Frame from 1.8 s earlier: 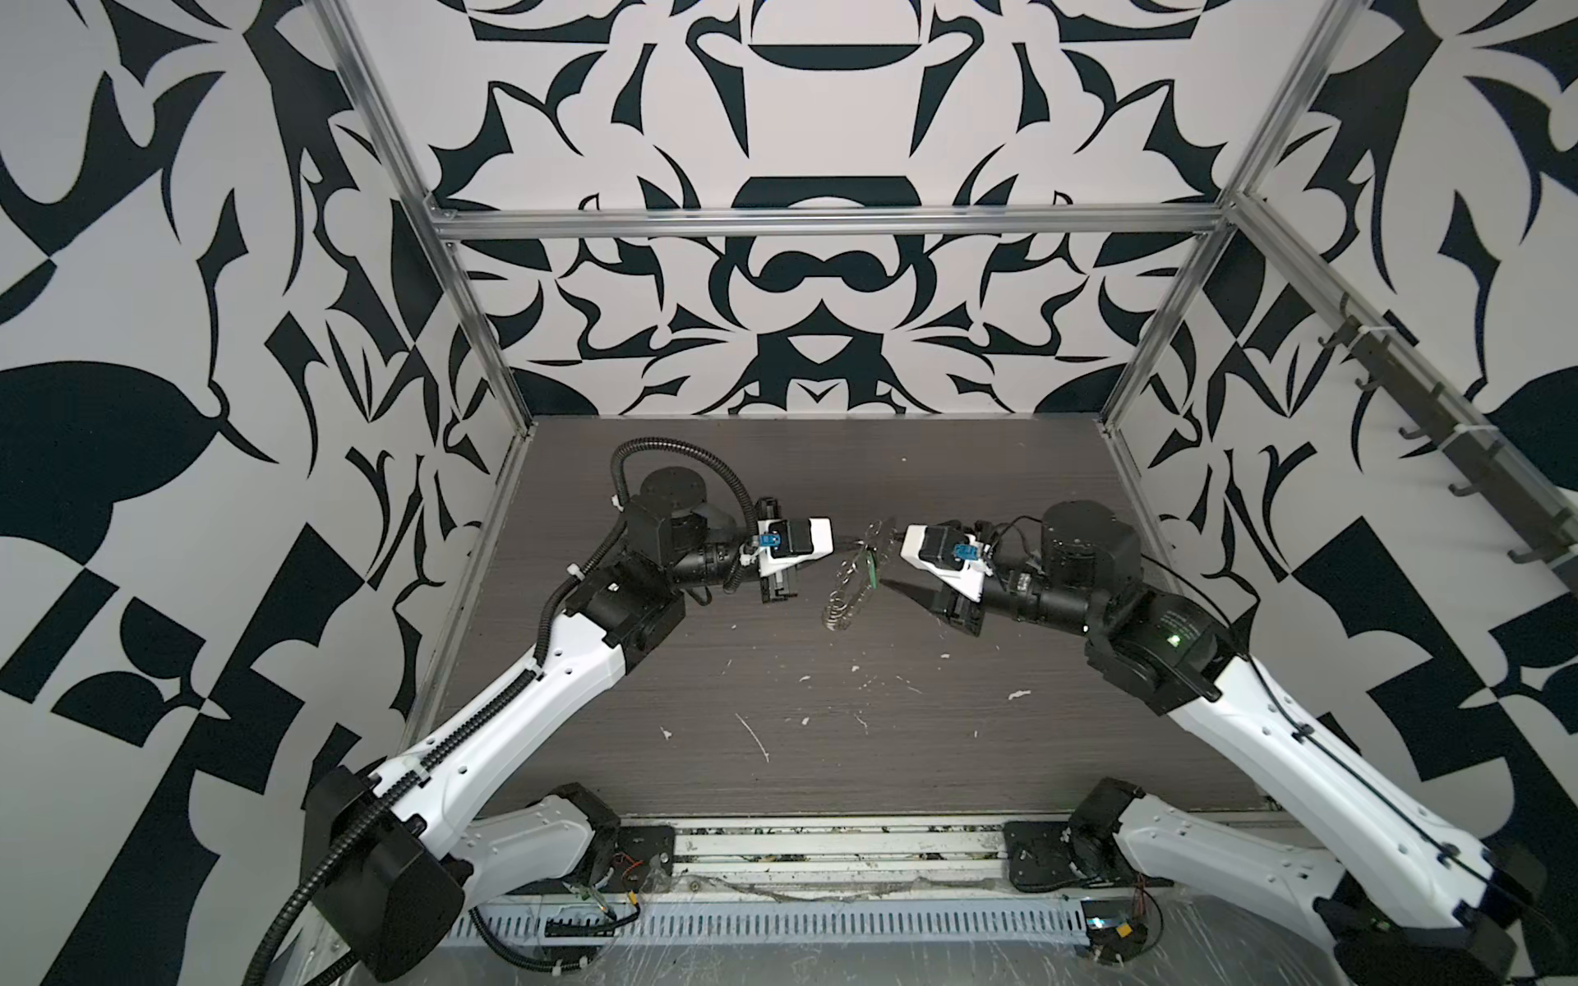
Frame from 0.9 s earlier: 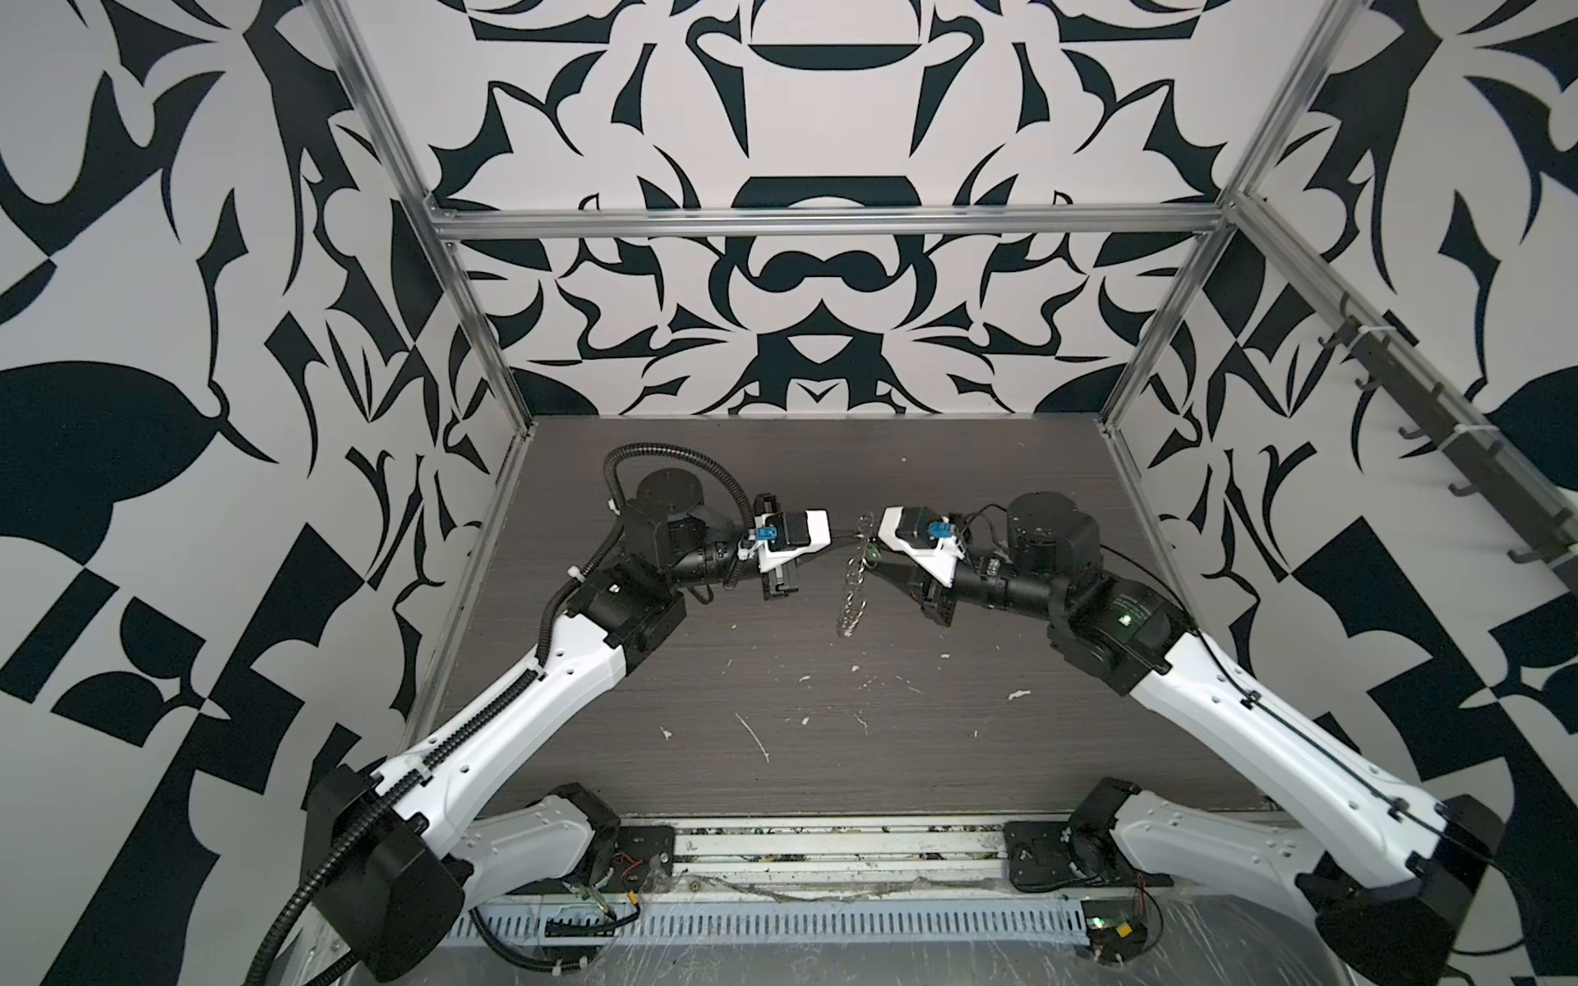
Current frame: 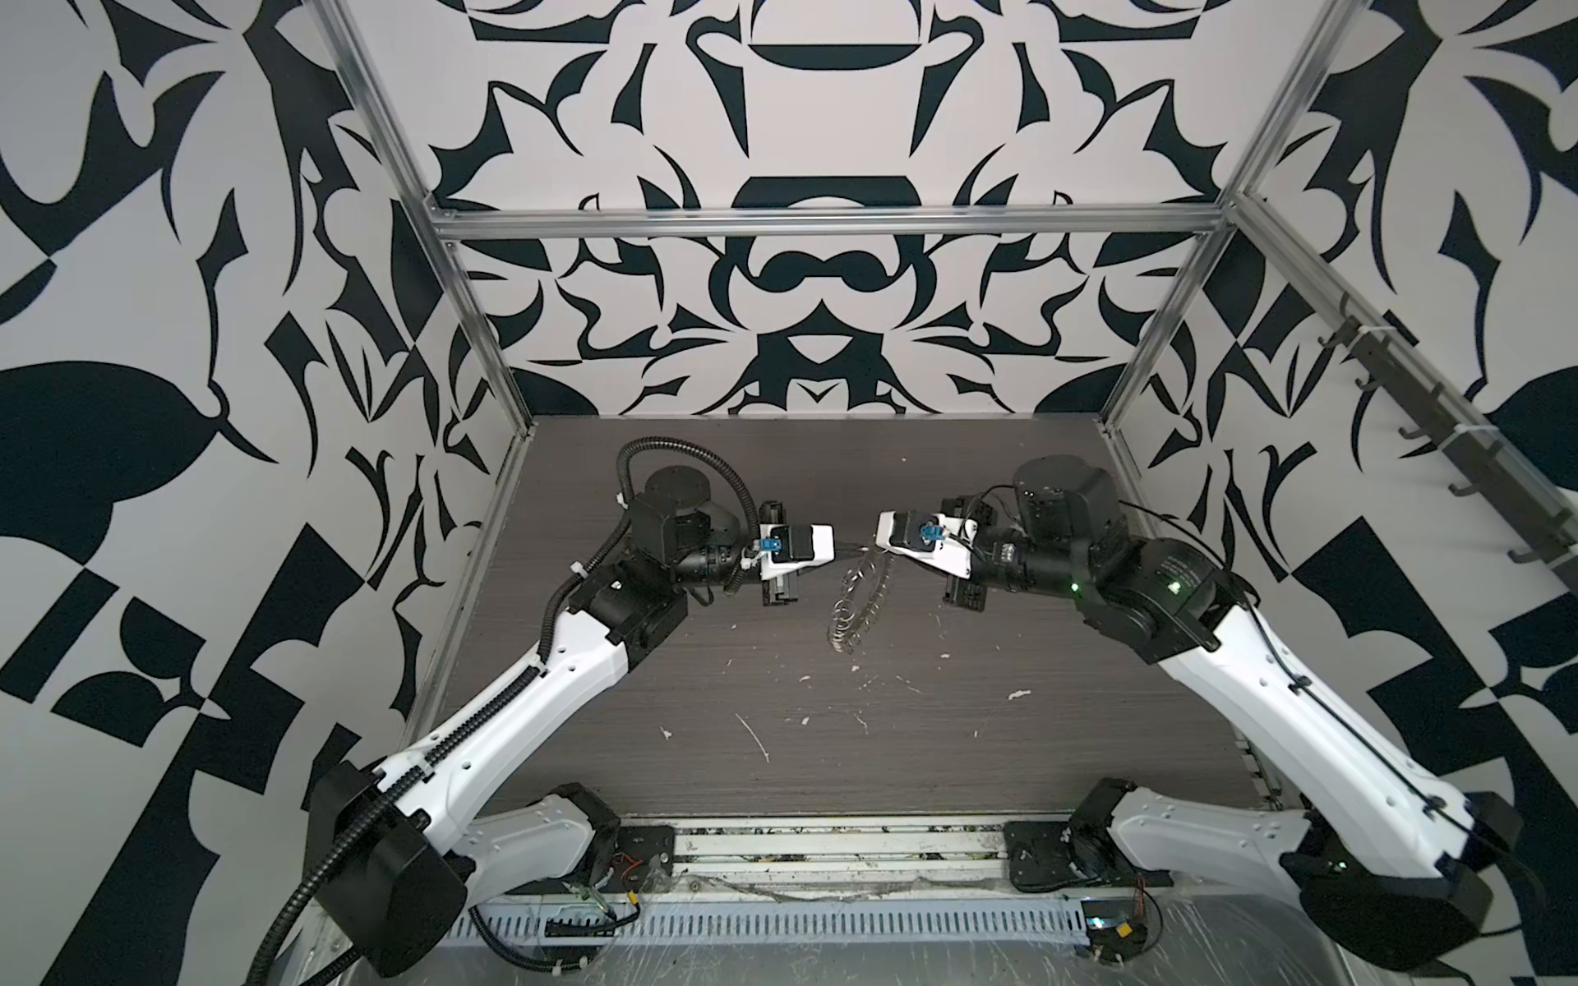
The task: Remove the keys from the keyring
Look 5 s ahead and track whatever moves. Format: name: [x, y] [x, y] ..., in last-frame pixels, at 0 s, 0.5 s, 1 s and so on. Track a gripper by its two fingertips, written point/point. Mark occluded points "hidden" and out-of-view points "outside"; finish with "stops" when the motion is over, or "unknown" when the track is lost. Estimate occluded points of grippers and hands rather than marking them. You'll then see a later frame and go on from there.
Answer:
large metal keyring with small rings: [860, 597] [858, 588] [856, 569] [871, 575] [885, 576] [878, 573] [865, 581] [863, 577] [864, 574] [869, 571] [879, 568]

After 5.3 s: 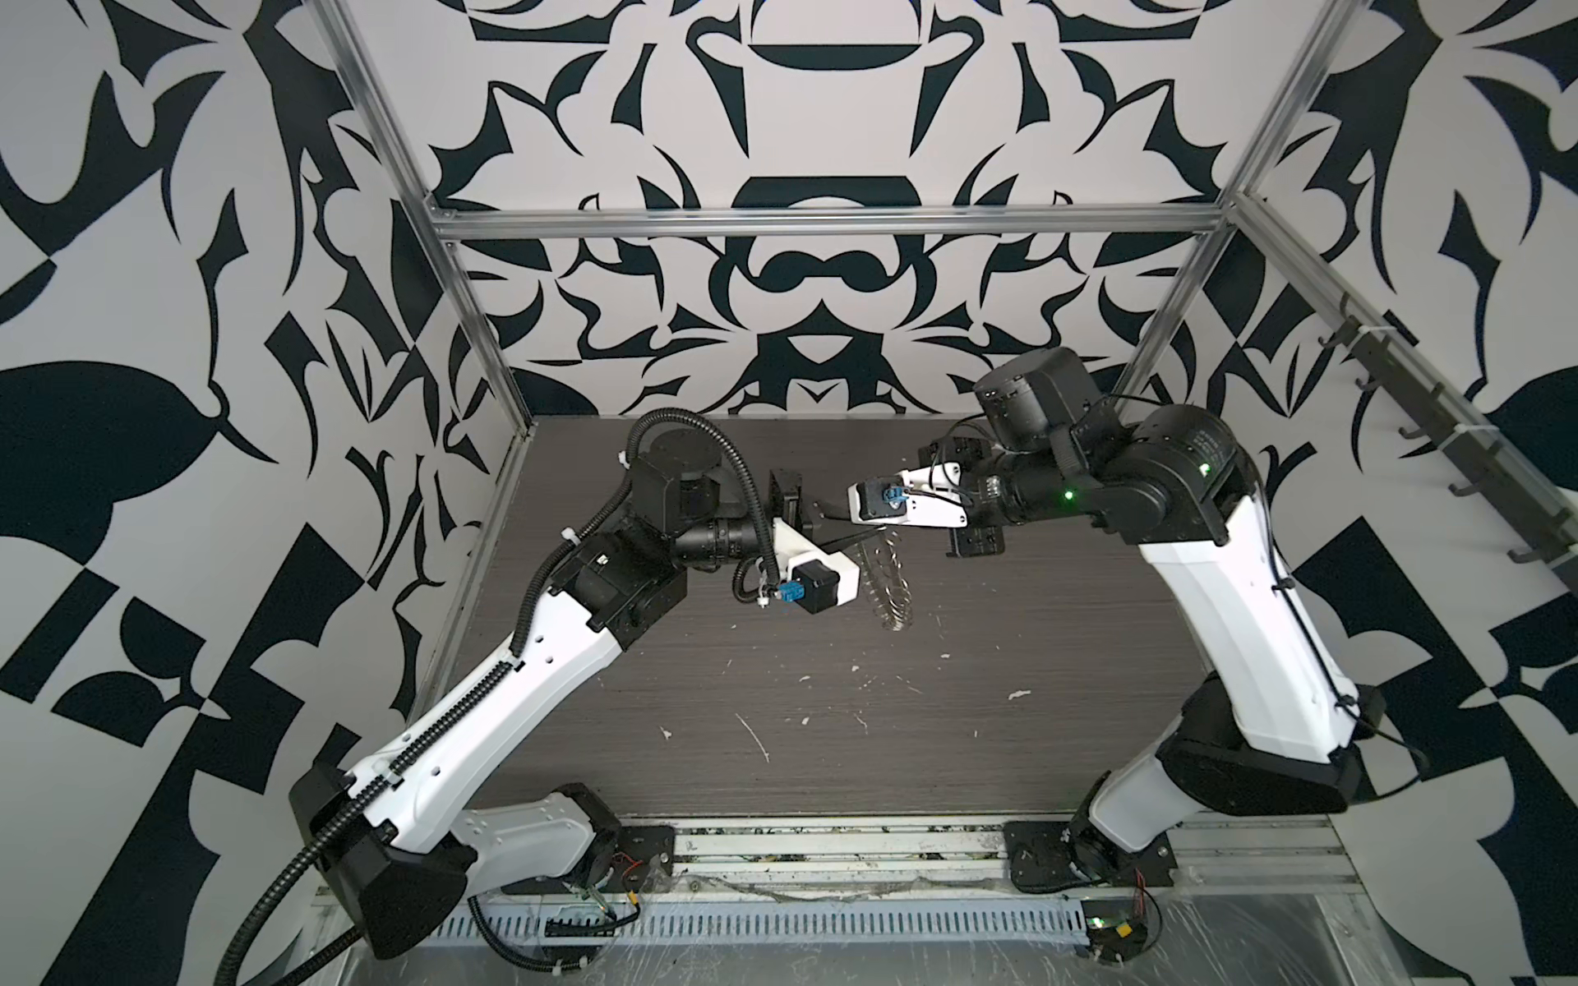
large metal keyring with small rings: [885, 567] [893, 564] [897, 566] [903, 561] [899, 552] [903, 538] [916, 514] [915, 511] [928, 486] [931, 499] [934, 505]
robot's left gripper: [880, 529]/[880, 529] [887, 525]/[887, 525] [893, 523]/[893, 523] [900, 523]/[900, 523] [905, 509]/[905, 509] [912, 511]/[912, 511] [921, 480]/[921, 480] [923, 464]/[923, 464] [935, 451]/[935, 451] [931, 460]/[931, 460] [948, 473]/[948, 473]
robot's right gripper: [887, 512]/[887, 509] [896, 509]/[896, 506] [895, 505]/[895, 503] [900, 506]/[900, 504] [903, 496]/[903, 494] [909, 499]/[909, 497] [920, 471]/[920, 469] [922, 454]/[922, 452] [935, 443]/[935, 439] [931, 451]/[935, 431] [898, 443]/[904, 416]

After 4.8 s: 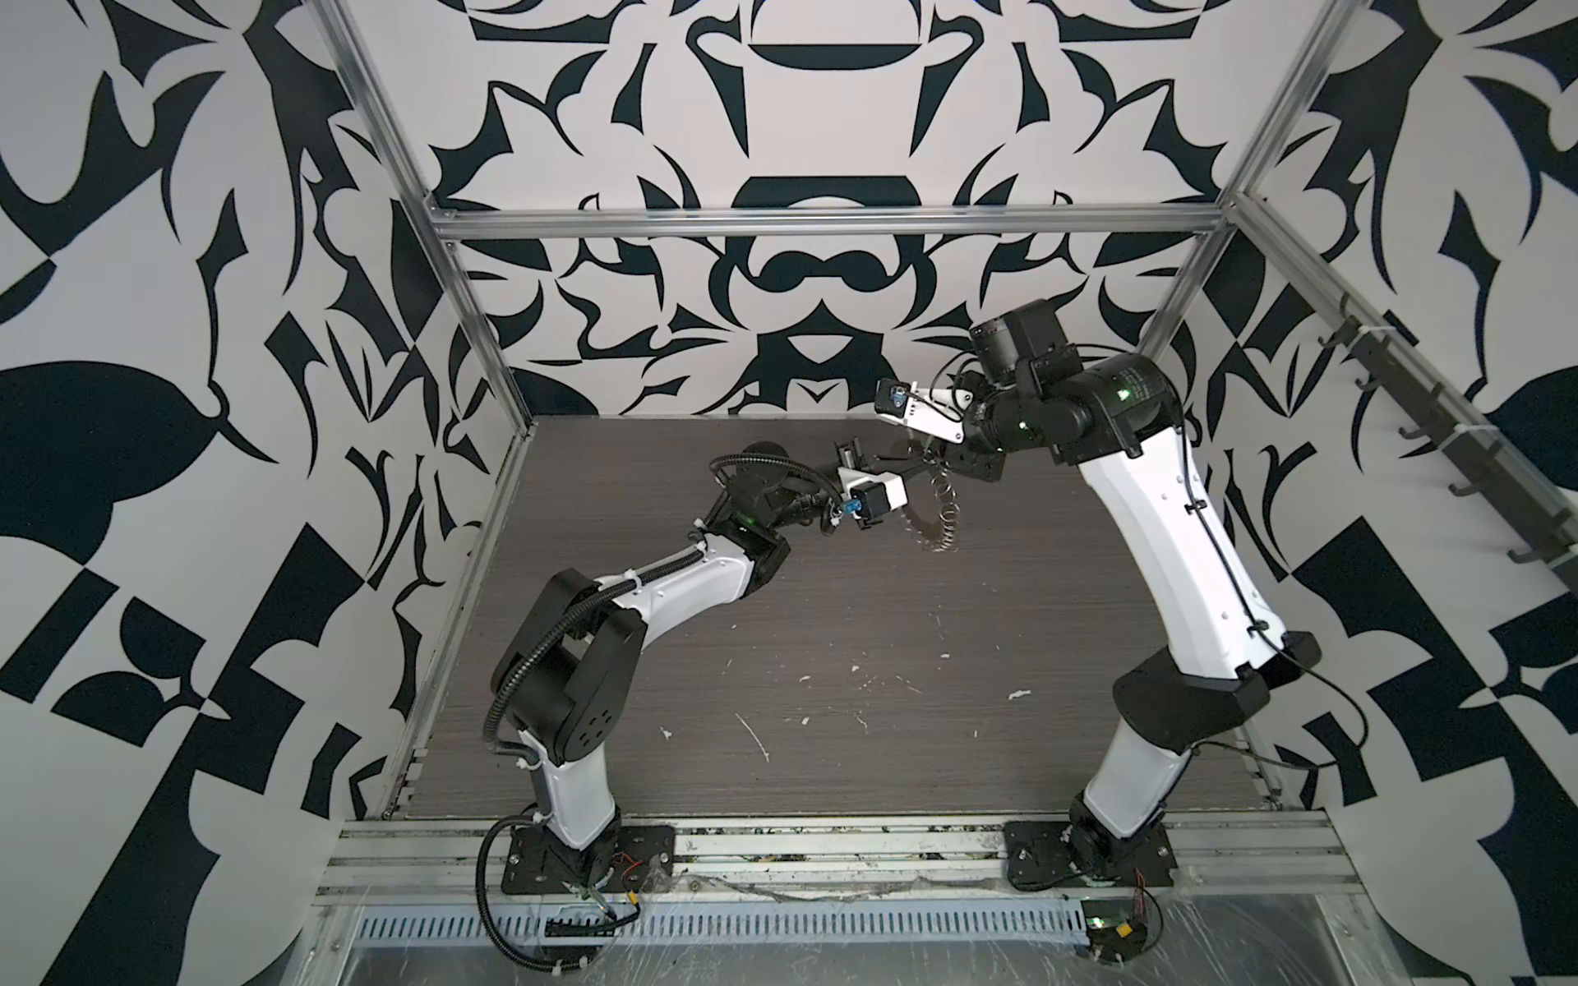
large metal keyring with small rings: [930, 500] [940, 511] [934, 493] [936, 427] [939, 394] [925, 404] [885, 446] [890, 453] [885, 451] [885, 458] [884, 465]
key with green tag: [934, 456] [945, 483] [933, 462] [924, 393] [925, 360] [910, 367] [873, 407] [875, 418] [875, 424] [875, 429] [872, 438]
robot's left gripper: [932, 460]/[932, 460] [947, 469]/[947, 469] [931, 440]/[931, 440] [928, 363]/[928, 363] [925, 329]/[925, 329] [914, 342]/[914, 342] [878, 380]/[878, 380] [880, 393]/[880, 393] [881, 398]/[881, 398] [882, 405]/[882, 405] [881, 418]/[881, 418]
robot's right gripper: [927, 449]/[933, 424] [894, 437]/[902, 408] [913, 377]/[940, 334] [987, 319]/[1035, 274] [964, 336]/[1000, 292] [982, 344]/[1002, 305] [933, 383]/[941, 355] [916, 401]/[921, 376] [892, 408]/[895, 388] [891, 412]/[893, 399] [887, 420]/[887, 413]

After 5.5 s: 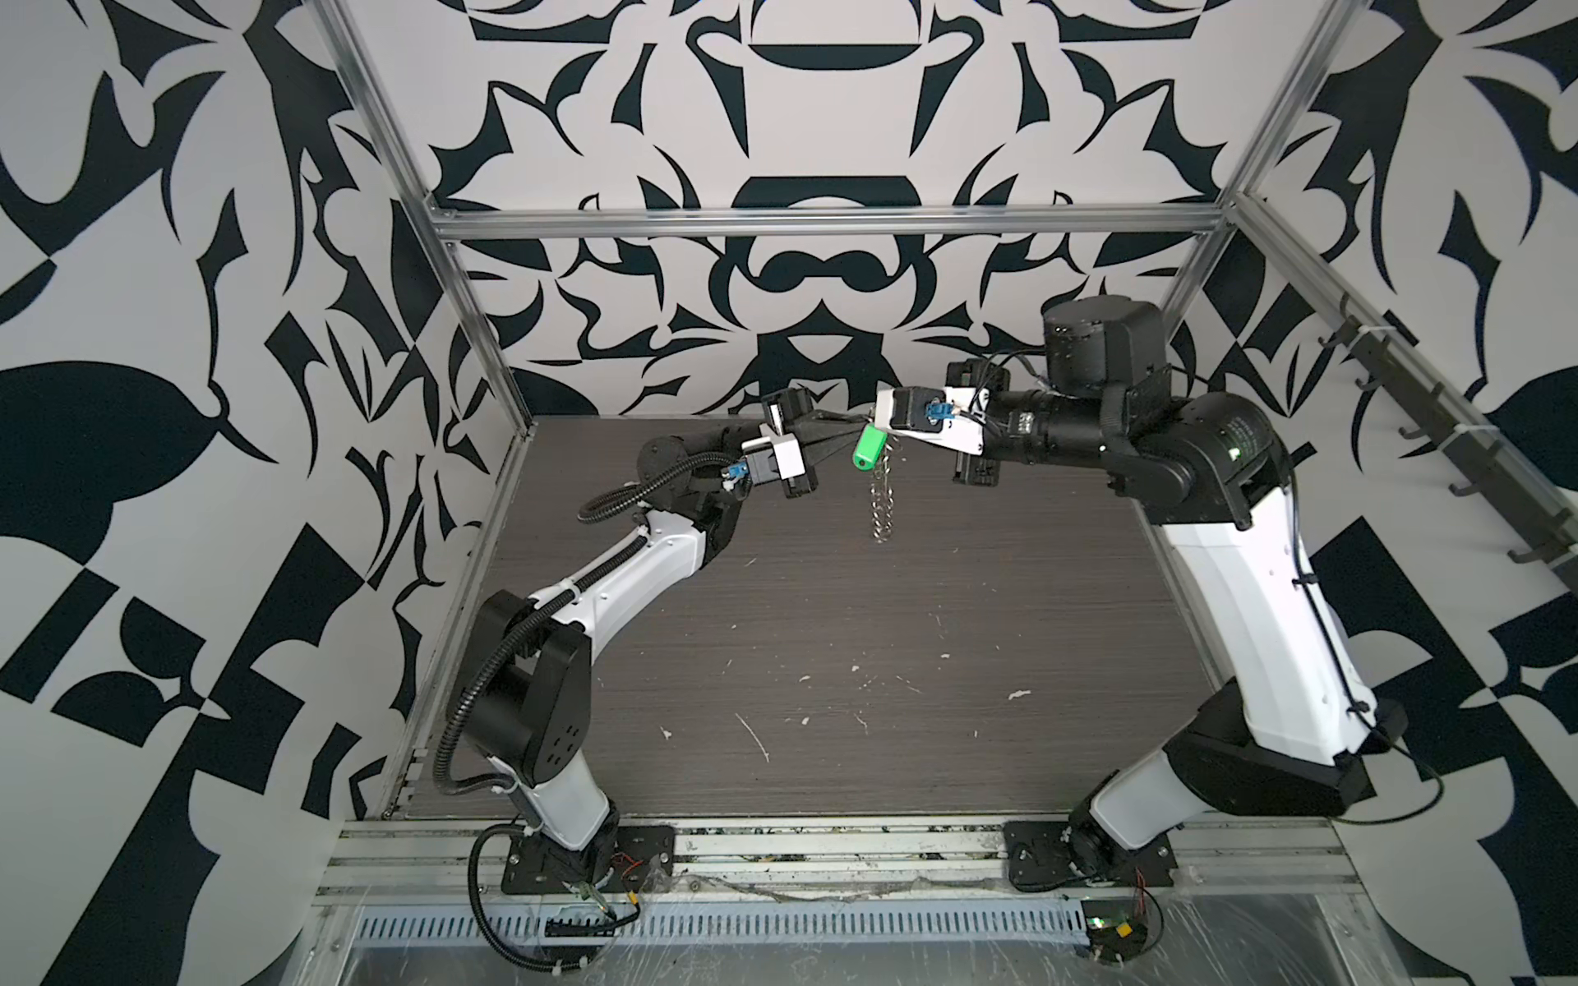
large metal keyring with small rings: [883, 473] [861, 491] [863, 500] [865, 500] [867, 502] [870, 495] [870, 493] [860, 493] [843, 483] [836, 486] [845, 495]
key with green tag: [870, 446] [857, 455] [856, 471] [861, 469] [865, 466] [858, 466] [858, 462] [856, 454] [841, 446] [833, 451] [837, 463]
robot's left gripper: [880, 423]/[880, 423] [847, 404]/[860, 442] [803, 434]/[818, 471] [834, 439]/[848, 473] [857, 449]/[866, 472] [850, 453]/[851, 453] [850, 445]/[850, 446] [813, 425]/[823, 453] [826, 410]/[833, 443] [831, 426]/[837, 459] [831, 433]/[836, 458]
robot's right gripper: [883, 423]/[883, 422] [876, 438]/[876, 438] [879, 457]/[879, 457] [882, 455]/[882, 455] [882, 455]/[882, 455] [881, 450]/[881, 450] [876, 447]/[876, 447] [877, 439]/[877, 439] [863, 437]/[863, 437] [853, 439]/[853, 439] [853, 445]/[853, 445]

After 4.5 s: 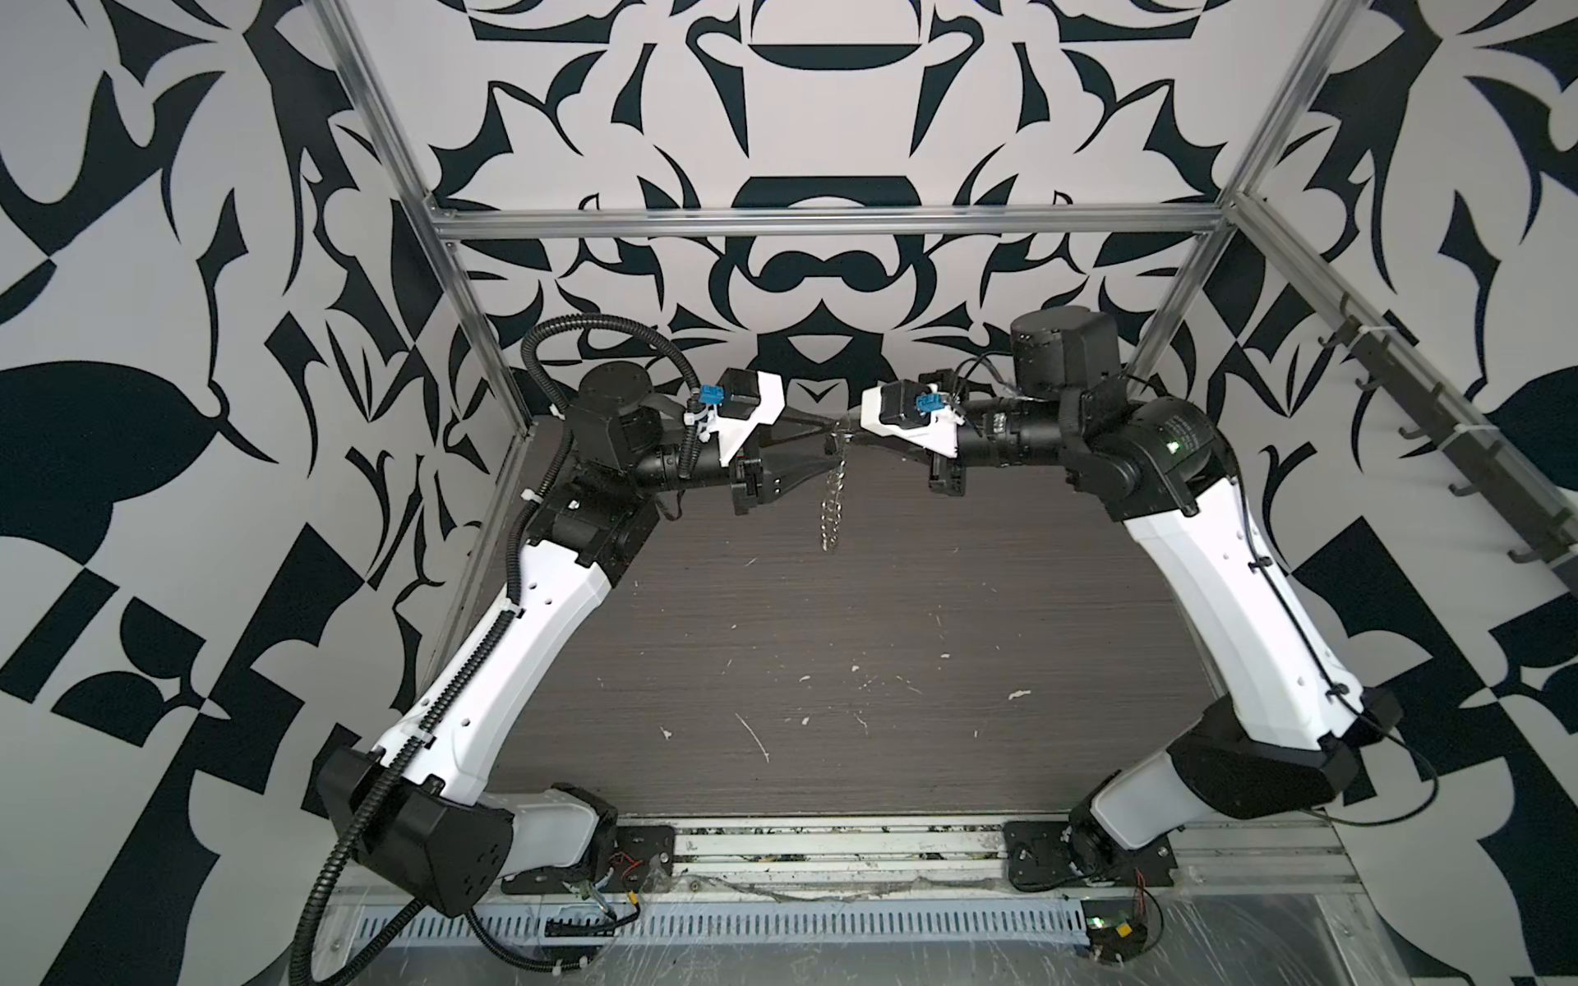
large metal keyring with small rings: [836, 486] [845, 495] [850, 494] [847, 500] [840, 500] [828, 511] stops
key with green tag: [833, 451] [837, 463] [842, 465] [845, 474] [831, 480] stops
robot's left gripper: [831, 426]/[837, 459] [831, 433]/[836, 458] [834, 441]/[837, 458] [835, 450]/[835, 450] [826, 451]/[826, 451] [823, 461]/[823, 461] stops
robot's right gripper: [853, 439]/[853, 439] [853, 445]/[853, 445] [855, 448]/[855, 448] [856, 448]/[856, 448] [852, 455]/[852, 455] [843, 467]/[846, 443] [846, 475]/[850, 442] [855, 470]/[860, 442] [843, 468]/[846, 447] stops

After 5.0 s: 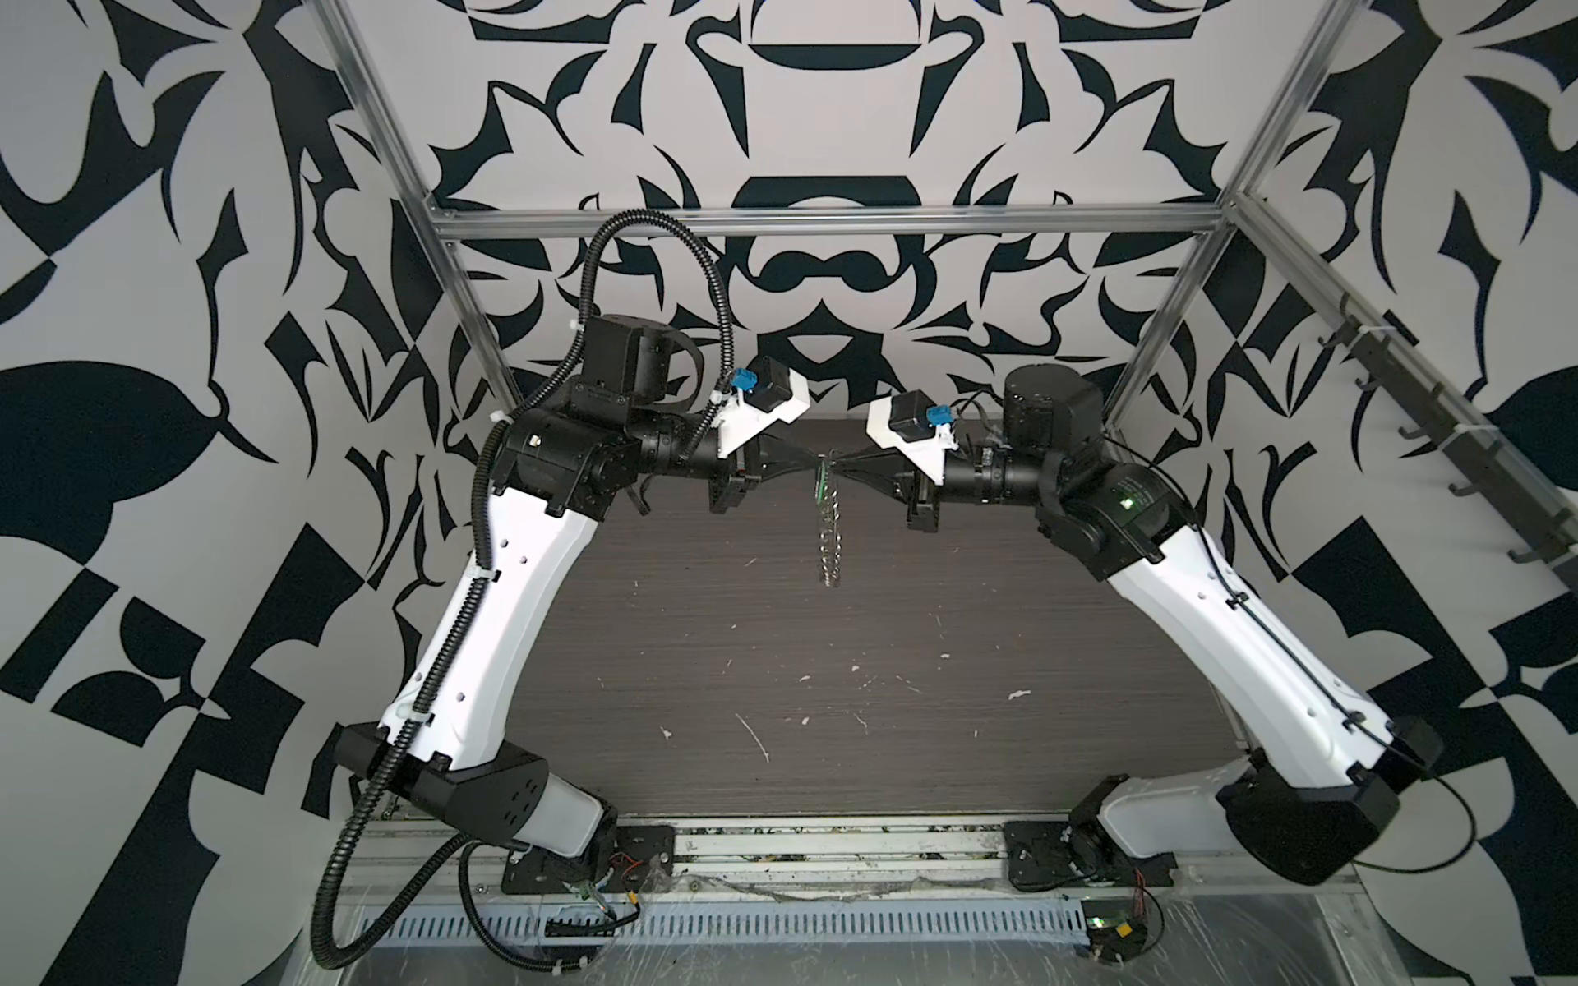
large metal keyring with small rings: [828, 518] [831, 510] [828, 505] [797, 482] [801, 488] [811, 493] [811, 495] [812, 496] [819, 478] [818, 460] [844, 467]
key with green tag: [821, 483] [824, 481] [821, 476] [799, 456] [799, 456] [801, 458] [801, 458] [807, 458] [809, 439] [811, 424] [782, 432]
robot's left gripper: [814, 458]/[814, 458] [813, 457]/[813, 457] [813, 449]/[813, 449] [797, 436]/[797, 436] [796, 438]/[796, 438] [796, 438]/[796, 438] [797, 439]/[797, 439] [800, 444]/[800, 444] [805, 431]/[805, 431] [813, 414]/[813, 414] [783, 414]/[783, 414]
robot's right gripper: [838, 465]/[838, 465] [840, 462]/[840, 462] [840, 456]/[840, 456] [845, 473]/[854, 443] [828, 455]/[834, 428] [820, 457]/[823, 435] [811, 449]/[811, 449] [828, 450]/[828, 450] [829, 432]/[829, 432] [833, 402]/[833, 402] [858, 407]/[858, 407]

